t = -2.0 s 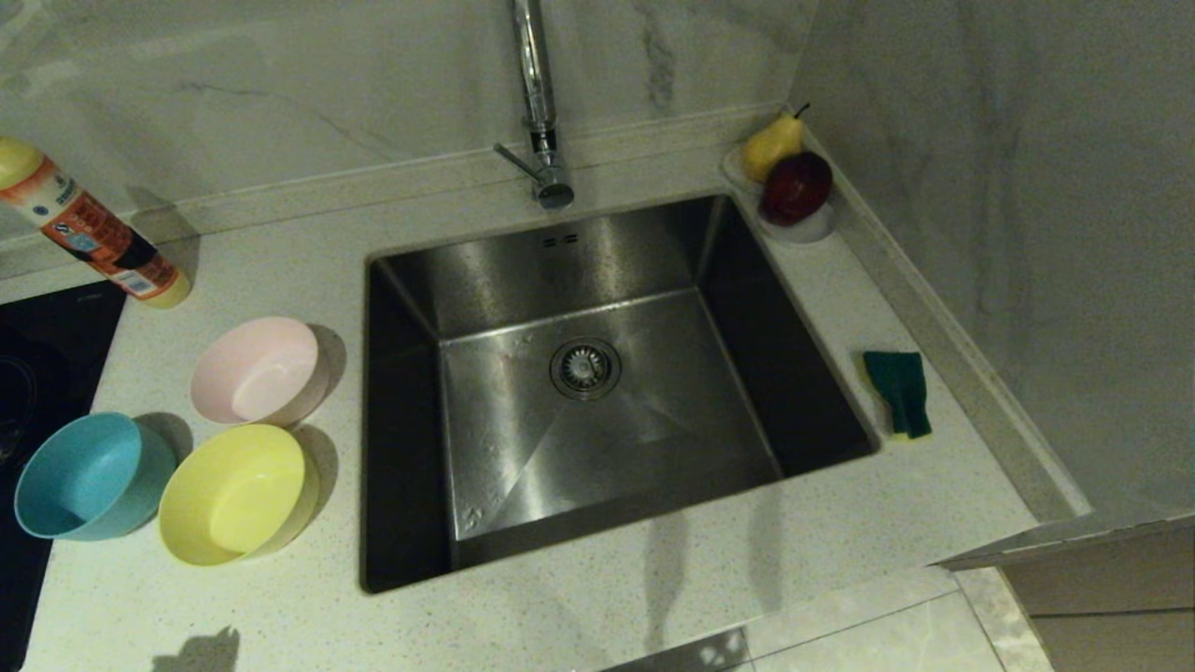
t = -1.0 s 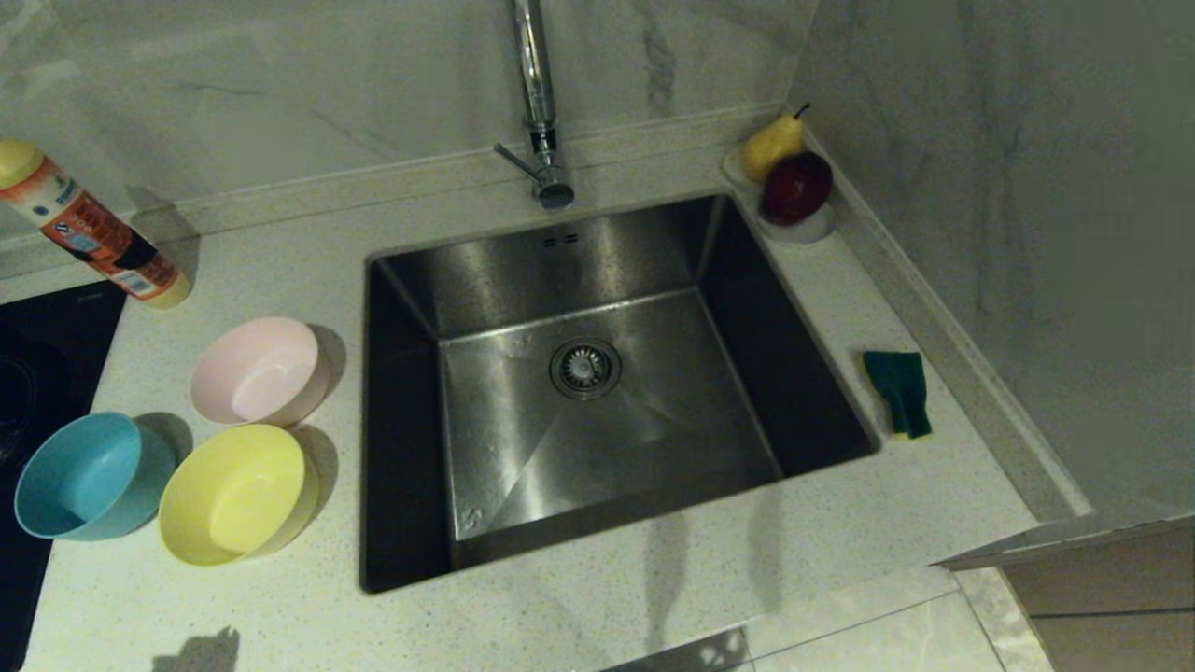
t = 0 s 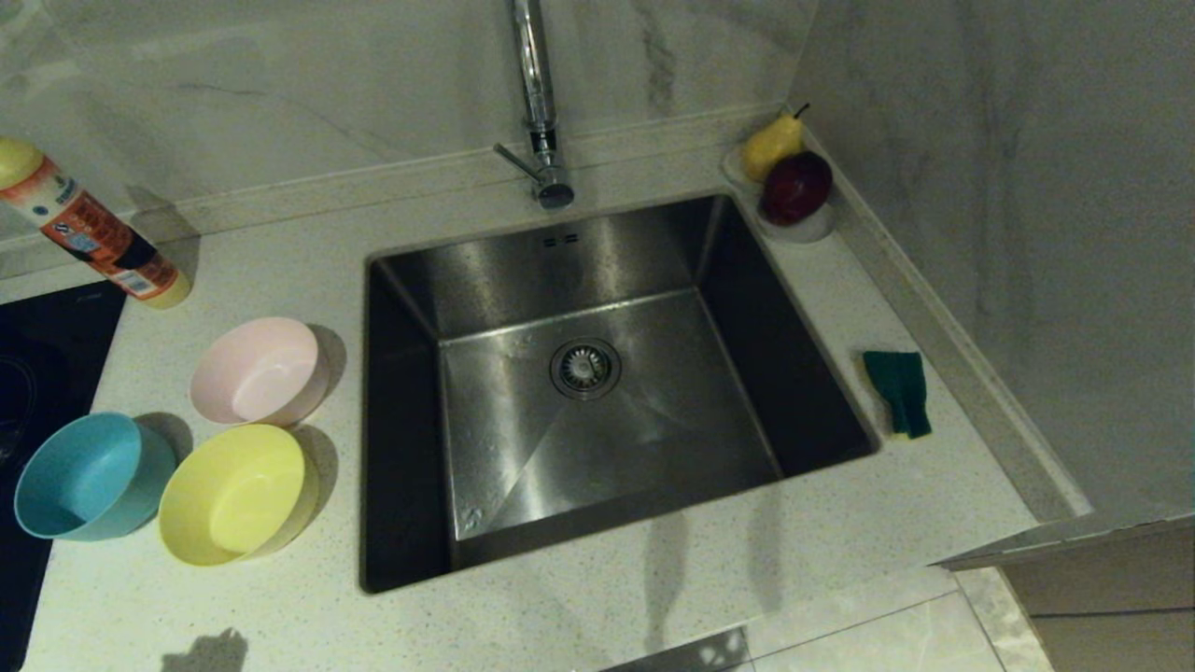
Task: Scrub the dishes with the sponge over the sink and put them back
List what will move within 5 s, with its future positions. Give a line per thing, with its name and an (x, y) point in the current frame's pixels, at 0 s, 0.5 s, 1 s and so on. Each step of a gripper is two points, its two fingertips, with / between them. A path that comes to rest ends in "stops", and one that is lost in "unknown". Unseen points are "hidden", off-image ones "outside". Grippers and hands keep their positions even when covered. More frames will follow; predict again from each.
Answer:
robot's left gripper: outside outside outside outside (33, 253)/(42, 249) (18, 291)/(100, 257) outside/(96, 271) (23, 316)/(121, 258) (43, 286)/(140, 234) (64, 272)/(161, 230) (75, 260)/(172, 222)

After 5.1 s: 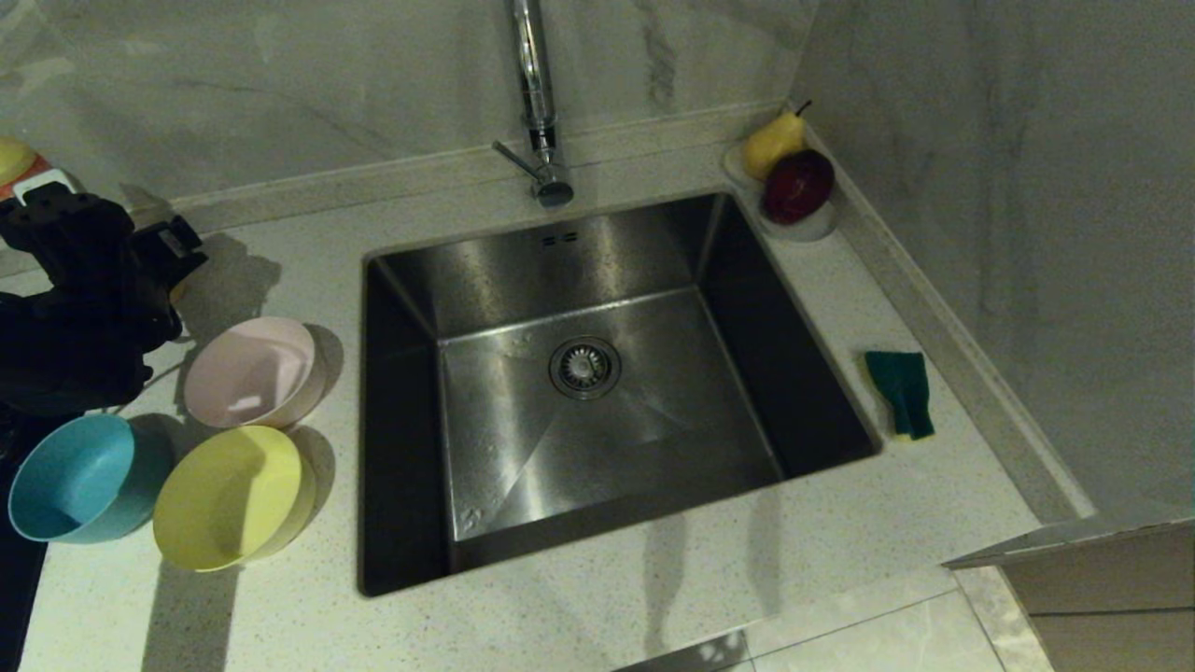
orange and yellow dish soap bottle: (78, 220) (85, 219) (92, 203) (75, 180) (3, 123) (1, 134) (4, 184) (6, 195) (9, 206) (135, 157) (306, 85)
robot's left gripper: (77, 259)/(174, 222) (89, 255)/(184, 221) (116, 250)/(172, 232) (95, 223)/(144, 206) outside/(48, 118) outside/(71, 87) outside/(24, 126) outside outside/(17, 149) (126, 84)/(215, 138) (305, 71)/(374, 136)

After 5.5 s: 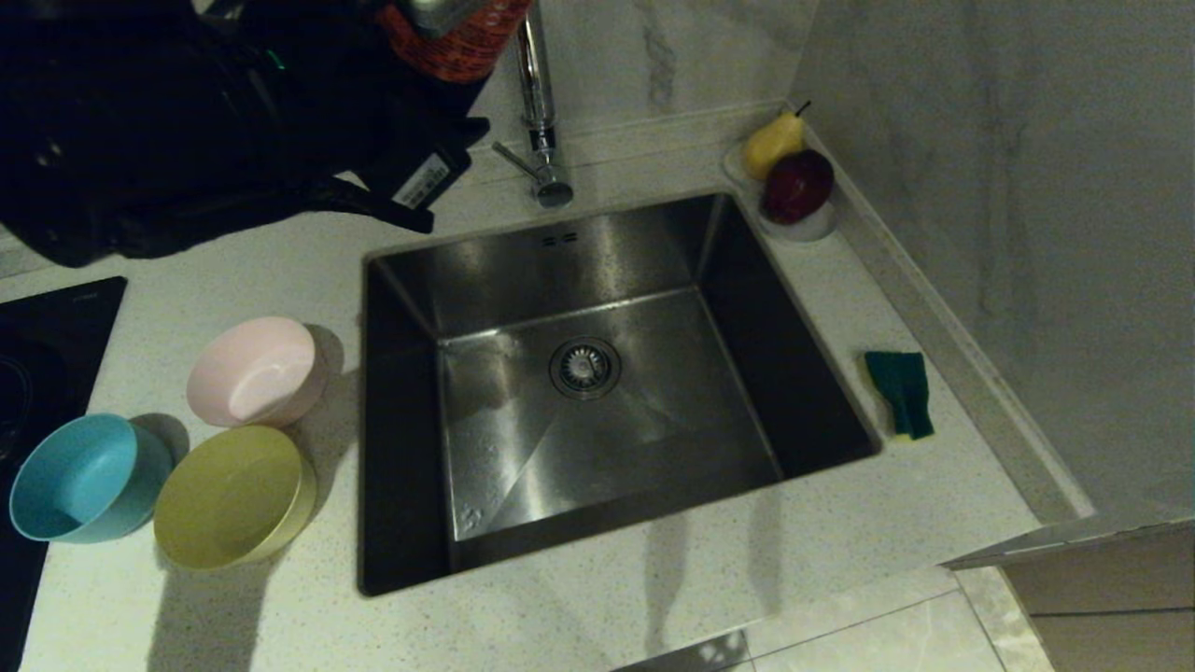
orange and yellow dish soap bottle: (465, 19) (649, 96) (764, 167) (771, 266) (791, 302) (816, 329) (823, 341) (830, 353) (839, 357) (827, 351) (819, 344)
robot's left gripper: (424, 39)/(479, 113) (546, 127)/(584, 194) (636, 202)/(665, 262) (654, 266)/(673, 320) (678, 287)/(692, 337) (714, 301)/(720, 347) (730, 295)/(728, 341) (750, 297)/(738, 342) (763, 302)/(747, 345) (759, 293)/(738, 334) (757, 283)/(734, 323)

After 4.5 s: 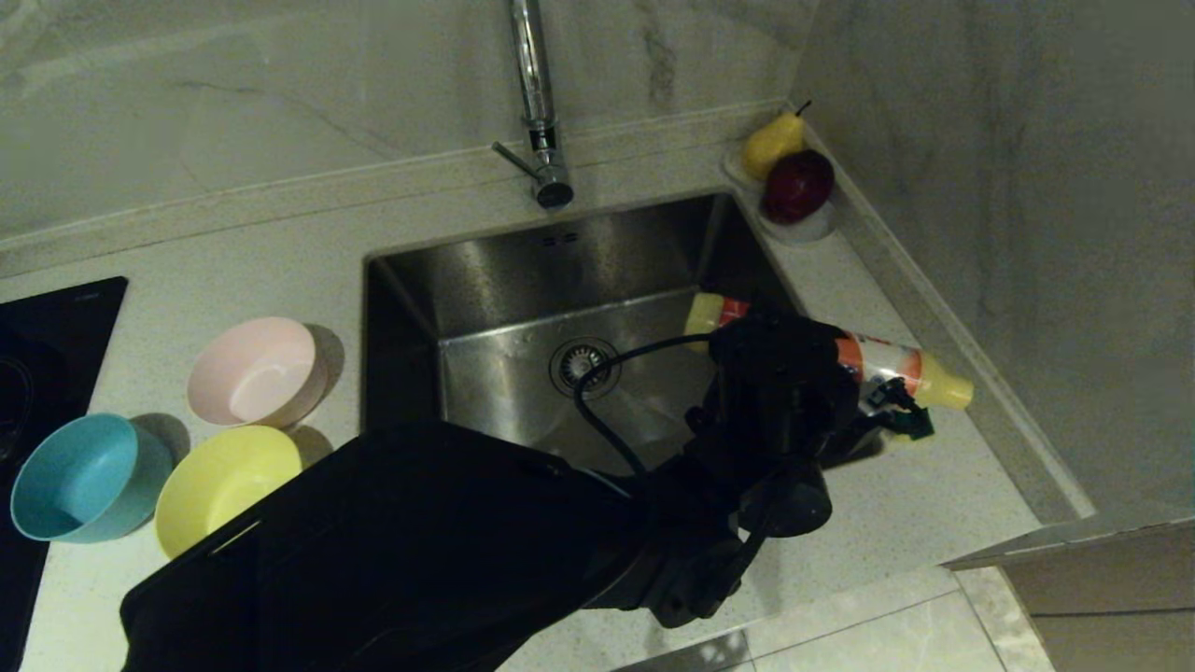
orange and yellow dish soap bottle: (827, 351) (819, 345) (816, 351) (816, 350) (814, 342) (808, 343) (803, 338) (801, 332) stops
robot's left gripper: (759, 293)/(738, 334) (757, 284)/(734, 324) (757, 290)/(733, 328) (758, 290)/(733, 328) (763, 278)/(734, 315) (762, 277)/(730, 313) (760, 271)/(727, 306) (760, 266)/(727, 302) stops

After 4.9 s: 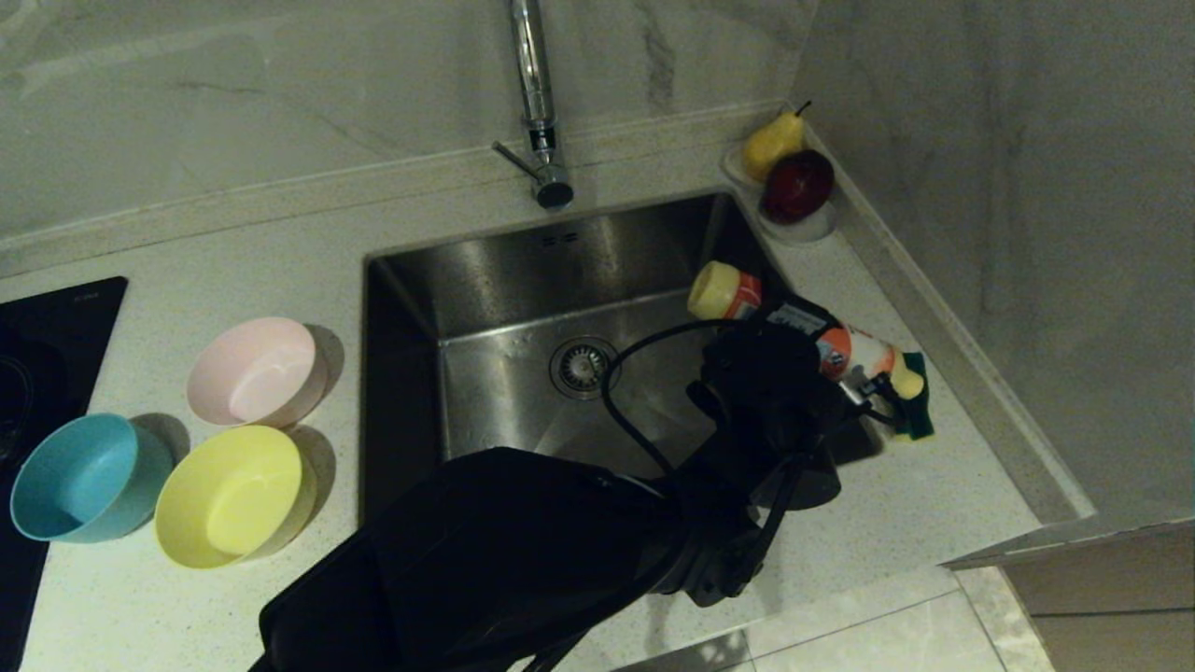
orange and yellow dish soap bottle: (809, 334) (798, 306) (809, 260) (784, 131) hidden hidden hidden hidden hidden hidden (0, 209)
robot's left gripper: (767, 268)/(735, 303) (742, 246)/(718, 286) (722, 237)/(725, 278) (661, 165)/(700, 200) (579, 21)/(645, 62) outside outside outside outside outside outside

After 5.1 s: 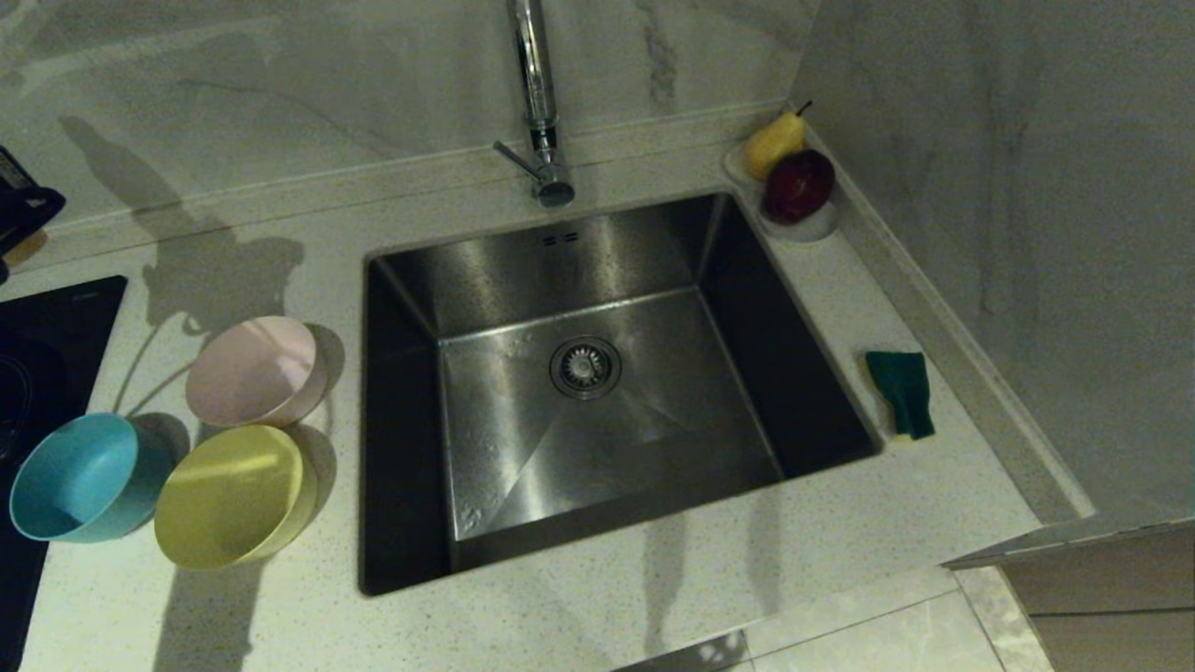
orange and yellow dish soap bottle: (0, 209) hidden (45, 220) (64, 236) (73, 241) (80, 225) (91, 213) (96, 206) (84, 196) (80, 190) (93, 204)
robot's left gripper: outside outside/(54, 210) (24, 251)/(77, 228) (48, 276)/(97, 252) (58, 284)/(105, 260) (75, 266)/(120, 243) (95, 259)/(138, 237) (95, 252)/(139, 229) (77, 236)/(122, 213) (75, 235)/(121, 213) (94, 256)/(138, 233)

